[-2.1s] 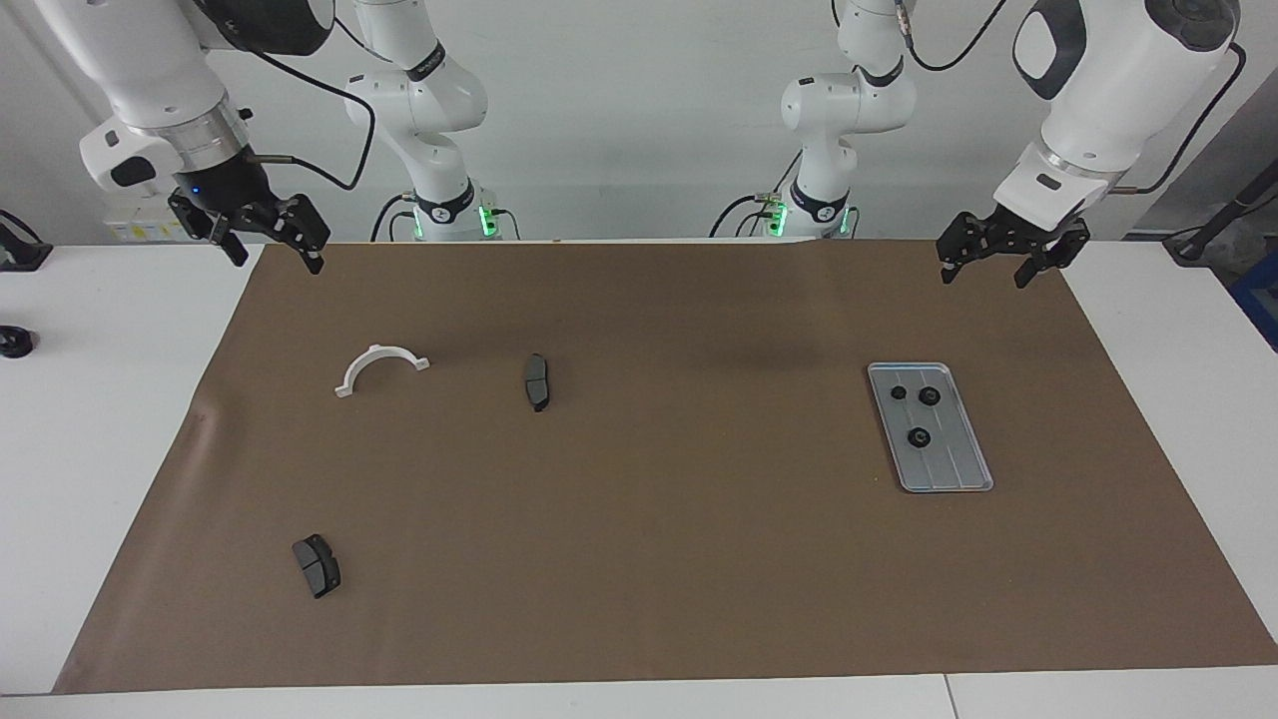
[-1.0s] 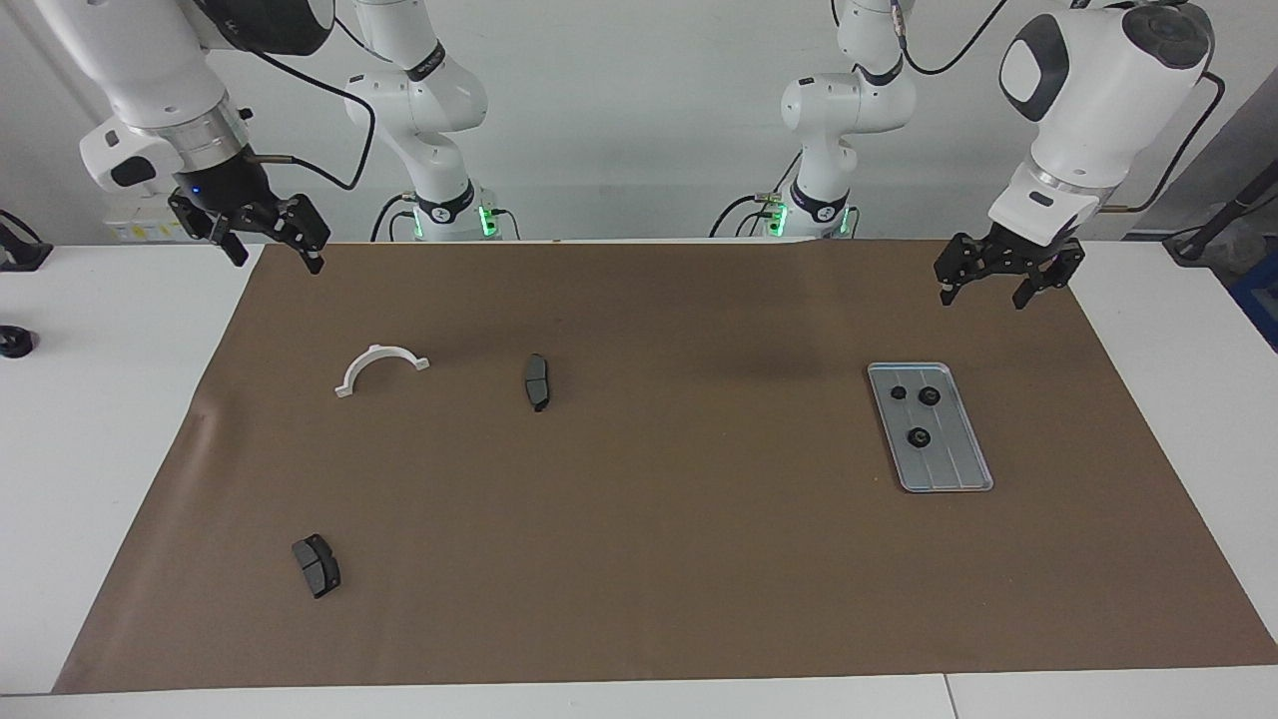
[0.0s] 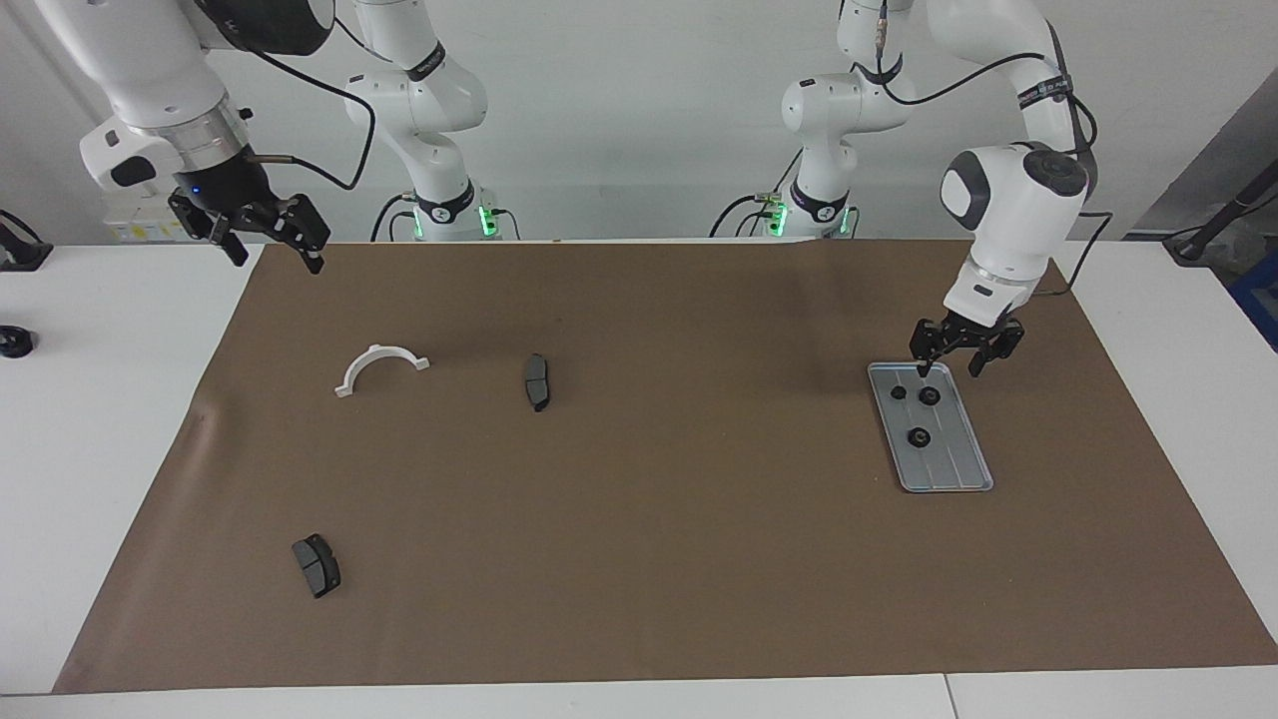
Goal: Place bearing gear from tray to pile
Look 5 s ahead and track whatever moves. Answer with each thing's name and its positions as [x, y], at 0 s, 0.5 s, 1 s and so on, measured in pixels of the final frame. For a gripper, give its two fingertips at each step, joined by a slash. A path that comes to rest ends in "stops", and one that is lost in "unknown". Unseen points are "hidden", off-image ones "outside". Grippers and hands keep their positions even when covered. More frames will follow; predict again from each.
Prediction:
black bearing gear: [929, 395] [929, 395] [929, 395] [929, 395] [929, 395] [929, 395] [929, 395] [928, 398] [903, 410] [798, 419] [706, 432]
robot's left gripper: [927, 383]/[974, 382] [928, 401]/[973, 400] [928, 407]/[971, 406] [928, 404]/[971, 404] [919, 399]/[957, 399] [915, 396]/[949, 396] [922, 397]/[941, 397] [927, 399]/[946, 399] [874, 419]/[895, 421] [781, 421]/[803, 427] [683, 438]/[703, 447]

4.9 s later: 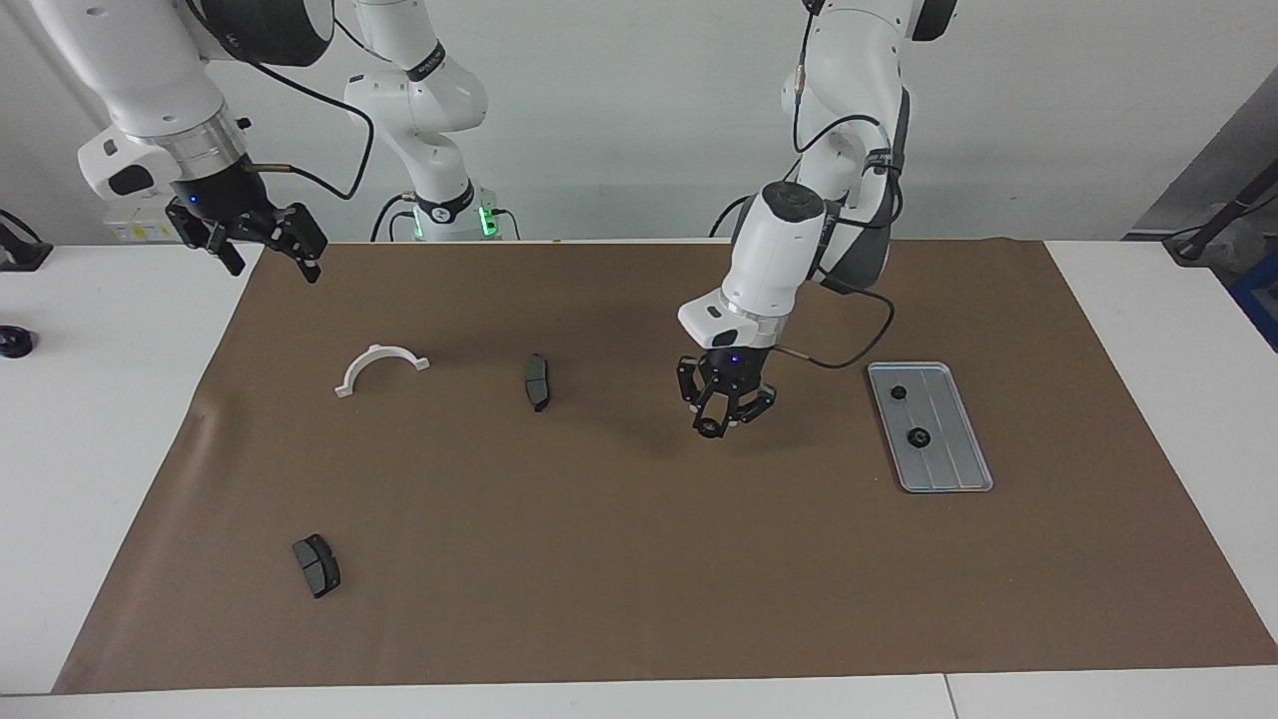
black bearing gear: [711, 427] [678, 450] [630, 466] [619, 471] stops
robot's left gripper: [692, 430]/[713, 438] [634, 464]/[653, 473] [614, 456]/[632, 466] [602, 446]/[648, 467] [681, 405]/[739, 423] [818, 375]/[879, 382] [887, 403]/[943, 401] [891, 412]/[942, 409] [896, 431]/[946, 428] [896, 438]/[941, 437] [904, 440]/[940, 439]
robot's right gripper: [240, 273]/[311, 280] [248, 328]/[318, 334] [322, 423]/[390, 423] [372, 444]/[438, 444] [499, 452]/[560, 451] [583, 470]/[639, 465] [594, 481]/[633, 476] [597, 480]/[634, 476] stops

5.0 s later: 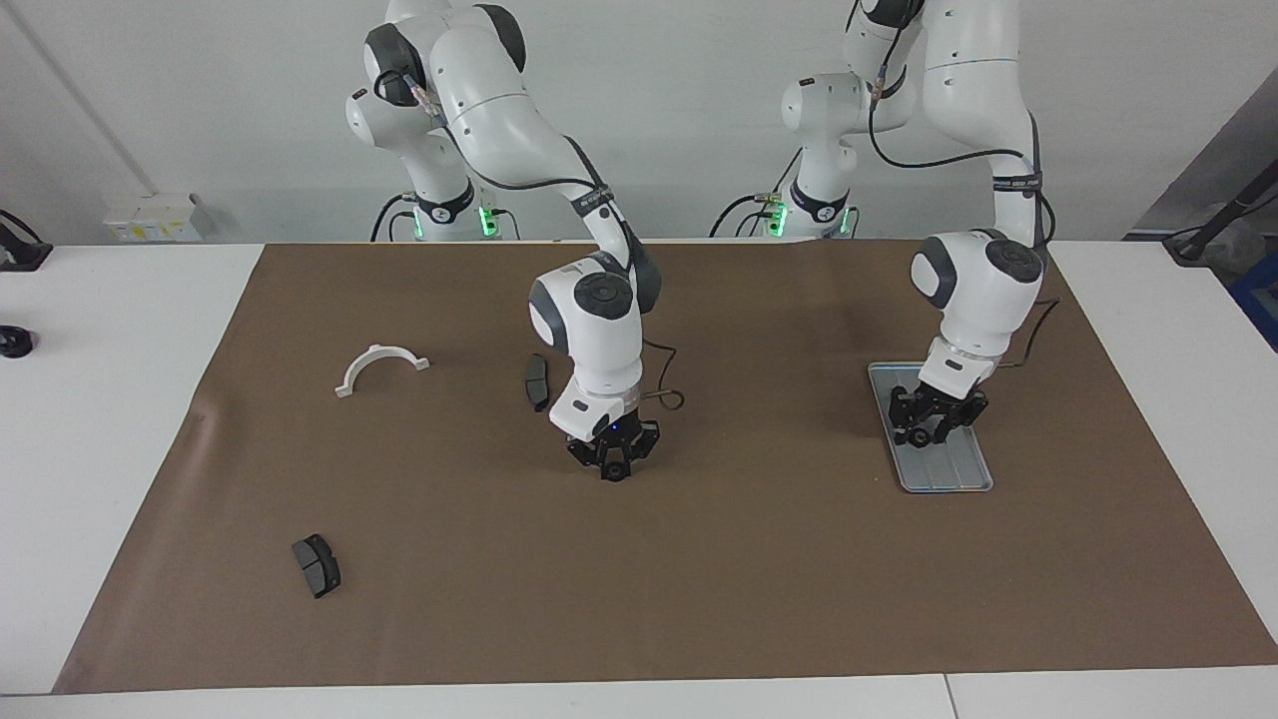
black bearing gear: [615, 471] [591, 474] [370, 487] [361, 474] [363, 461] stops
black bearing gear: [919, 437] [918, 438] [913, 455] [796, 454] [677, 454] [641, 469] [629, 479] stops
robot's left gripper: [905, 440]/[939, 439] [915, 444]/[934, 444] [898, 459]/[921, 461] [765, 452]/[788, 460] [664, 456]/[684, 466] [628, 466]/[647, 476] [605, 470]/[637, 488] [673, 428]/[730, 453] [819, 391]/[879, 405] [893, 385]/[949, 390] [891, 383]/[944, 385]
robot's right gripper: [605, 475]/[625, 473] [477, 492]/[501, 492] [344, 483]/[366, 484] [353, 464]/[374, 465] [325, 455]/[383, 456] [324, 435]/[390, 434] [430, 446]/[494, 444] [509, 460]/[571, 454] [585, 489]/[643, 483] [598, 490]/[640, 484] [599, 487]/[640, 481]

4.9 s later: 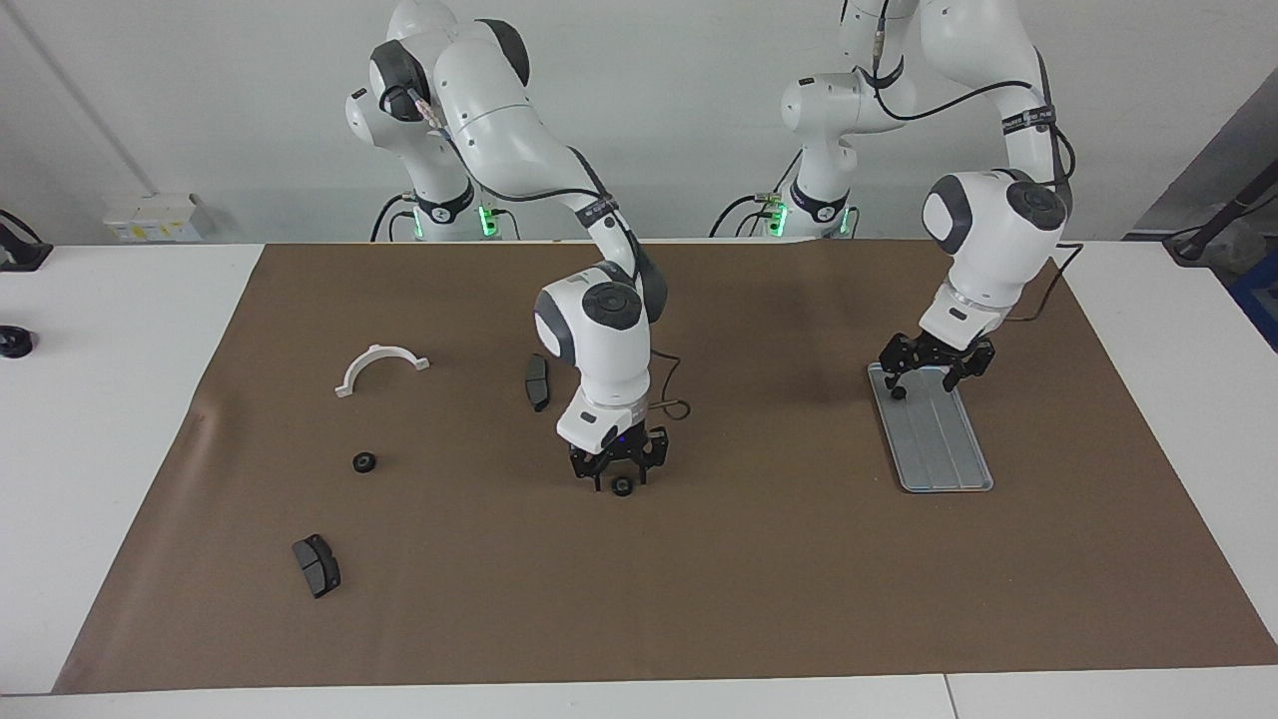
black bearing gear: [623, 485] [607, 484] [555, 482] [461, 450] [427, 439] [427, 441] [427, 441] [427, 441] [427, 441] hidden [427, 441]
small black bearing gear: [899, 391] [899, 391] [899, 391] [899, 391] [899, 391] [901, 396] [897, 423] [790, 439] [679, 449] [627, 463] [625, 471]
robot's left gripper: [892, 384]/[946, 386] [883, 382]/[934, 383] [893, 393]/[931, 393] [892, 394]/[926, 394] [893, 398]/[920, 397] [896, 398]/[915, 398] [894, 426]/[909, 427] [807, 444]/[822, 448] [672, 450]/[686, 456] [621, 463]/[634, 470] [608, 466]/[632, 479]
robot's right gripper: [599, 487]/[640, 481] [610, 487]/[630, 484] [575, 483]/[597, 482] [421, 444]/[443, 446] [414, 438]/[434, 440] [402, 440]/[444, 444] [365, 432]/[427, 439] [353, 413]/[418, 420] [381, 437]/[447, 443] [437, 467]/[501, 467] [459, 472]/[521, 471]

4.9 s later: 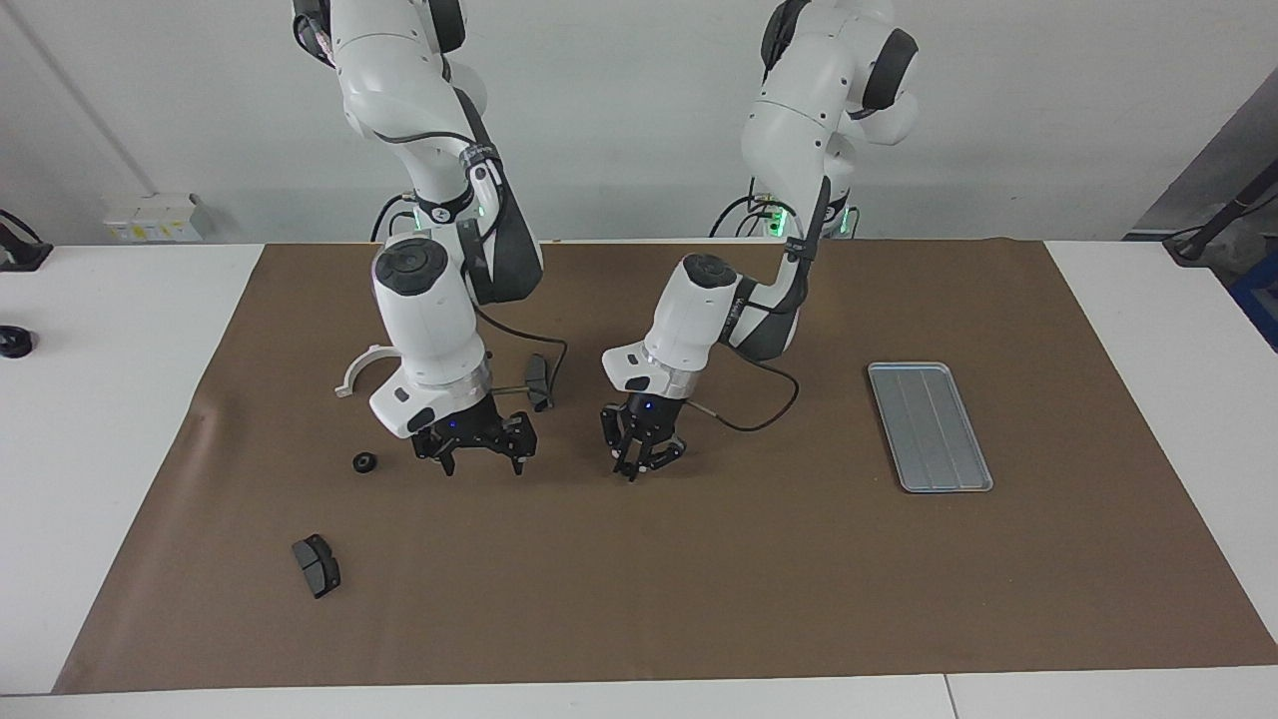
small black bearing gear: [625, 469] [623, 479] [623, 479] [623, 479] [621, 479] [618, 479] [568, 487] [430, 510] [410, 517] stops
robot's left gripper: [614, 468]/[631, 478] [617, 444]/[670, 469] [741, 393]/[798, 413] [872, 339]/[935, 352] [938, 282]/[1008, 292] [944, 270]/[1013, 280] [955, 274]/[1021, 281] [960, 277]/[1029, 283] [964, 283]/[1033, 289] stops
robot's right gripper: [455, 472]/[518, 471] [484, 474]/[545, 470] [588, 473]/[644, 464] [602, 483]/[643, 476] [605, 484]/[638, 478] [613, 484]/[628, 481] [554, 490]/[570, 489] [397, 511]/[414, 512] [394, 518]/[426, 519] [334, 462]/[395, 471] [299, 383]/[360, 393]

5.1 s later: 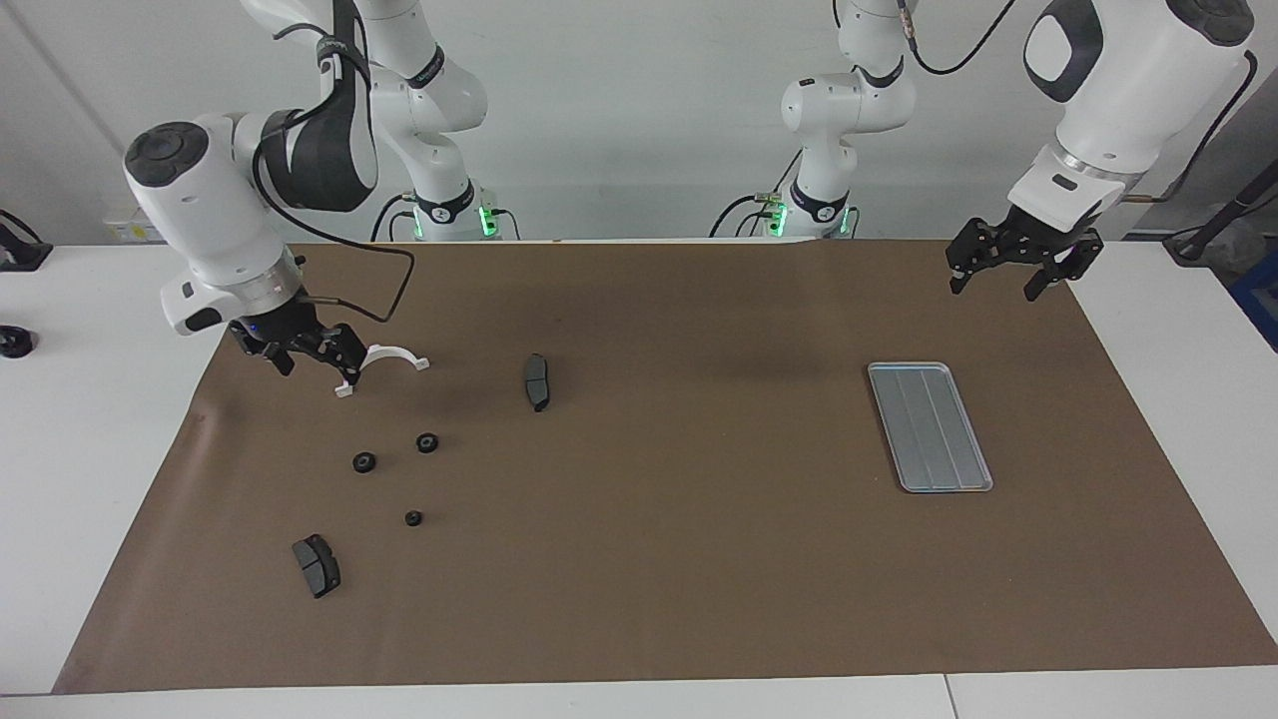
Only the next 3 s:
robot's right gripper: [293, 372]/[354, 381] [260, 308]/[326, 314] [254, 283]/[323, 288] [255, 293]/[324, 297] [249, 273]/[321, 276] stops

